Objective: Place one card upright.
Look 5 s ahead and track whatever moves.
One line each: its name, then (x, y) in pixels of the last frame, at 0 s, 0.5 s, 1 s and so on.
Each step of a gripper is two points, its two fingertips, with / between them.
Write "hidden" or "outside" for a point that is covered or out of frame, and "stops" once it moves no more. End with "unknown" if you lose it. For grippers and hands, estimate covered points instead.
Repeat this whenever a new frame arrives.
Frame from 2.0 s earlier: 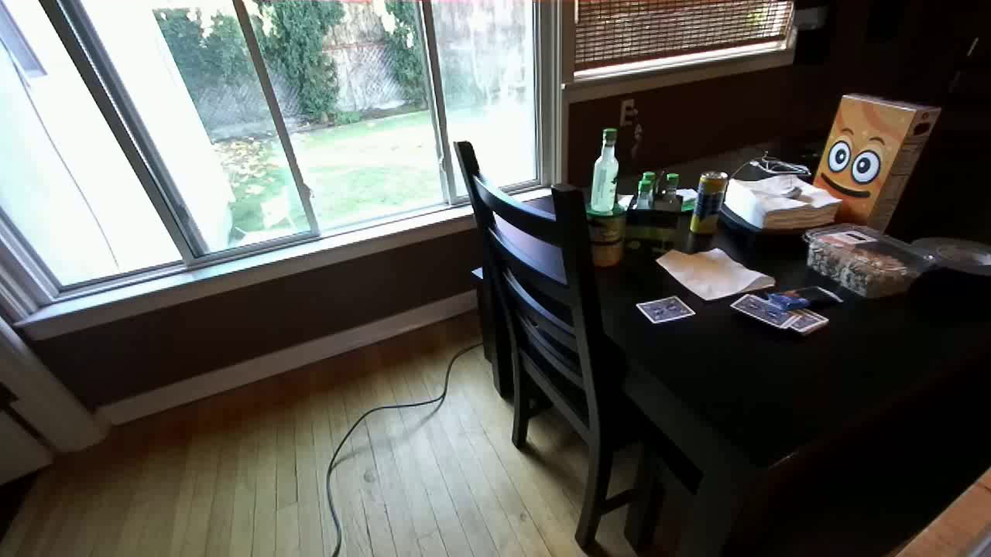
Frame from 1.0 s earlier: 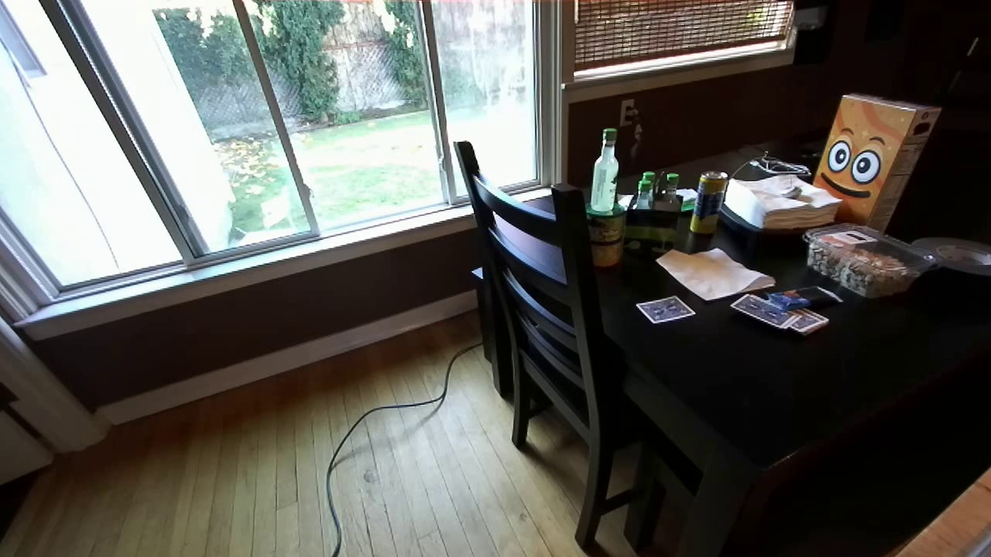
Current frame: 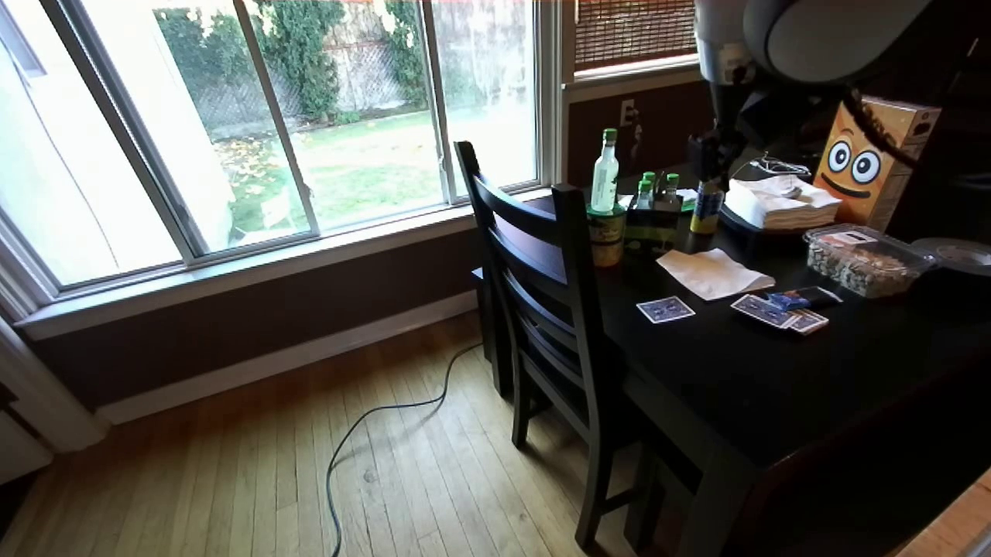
gripper: (787, 145)/(724, 184) (776, 197)/(727, 240) (766, 238)/(725, 278) (762, 242)/(723, 282) (772, 265)/(736, 302) (758, 281)/(736, 305) (753, 290)/(732, 314) (748, 290)/(731, 310) (745, 296)/(735, 307) stops

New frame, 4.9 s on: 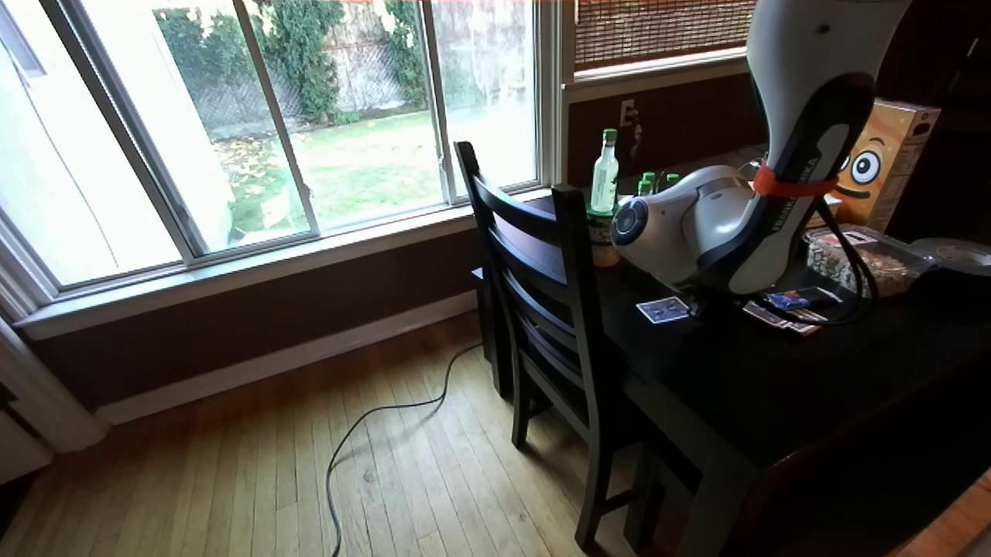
gripper: (742, 298)/(732, 309) (737, 301)/(732, 307) (734, 302)/(732, 304) (731, 303)/(731, 303) (729, 302)/(726, 306) (729, 301)/(725, 307) (726, 303)/(725, 304) (726, 300)/(724, 302) (725, 299)/(723, 301) (726, 298)/(725, 298) (731, 277)/(731, 278)

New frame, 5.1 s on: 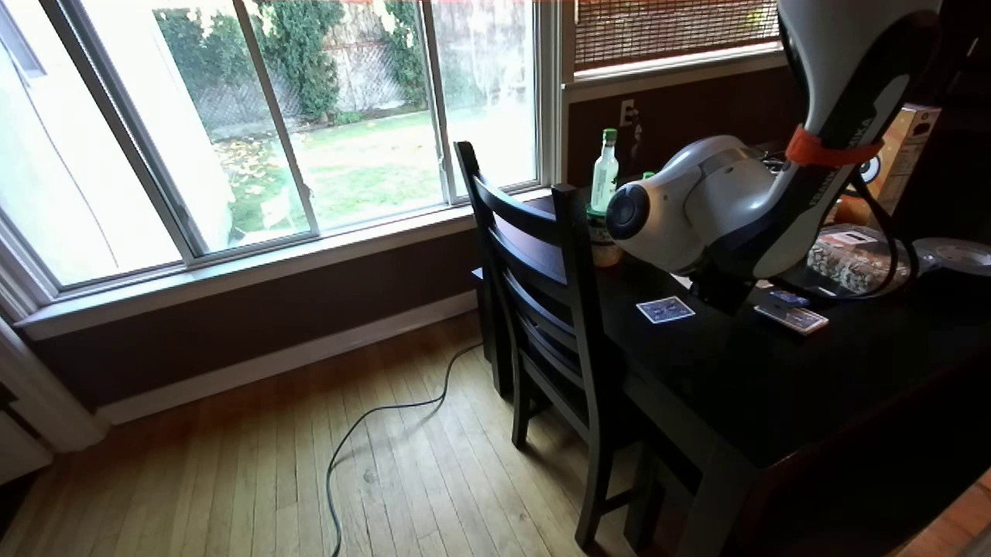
ten of spades playing card: (782, 294) (788, 294) (780, 291) (777, 291) (771, 311) (737, 306) (725, 316) (718, 326) (704, 331) (701, 343) (698, 356)
gripper: (733, 276)/(733, 276) (742, 272)/(742, 272) (744, 274)/(744, 274) (752, 266)/(751, 266) (753, 281)/(752, 281) (725, 272)/(725, 272) (716, 293)/(716, 293) (703, 298)/(703, 298) (698, 303)/(698, 303) (696, 311)/(695, 310) (699, 322)/(697, 320)

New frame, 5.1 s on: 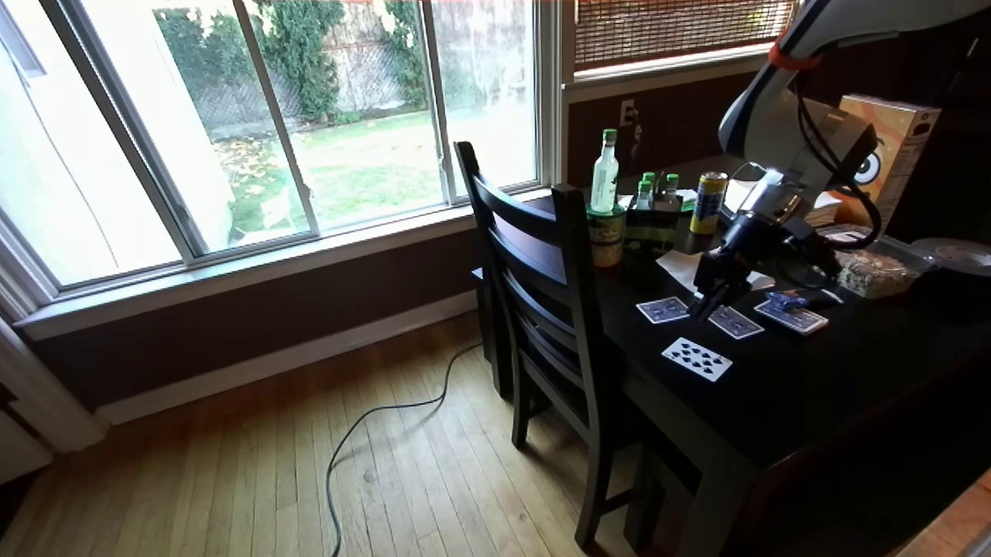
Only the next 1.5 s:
gripper: (701, 322)/(696, 319) (726, 301)/(703, 298) (741, 259)/(700, 267) (771, 239)/(720, 252)

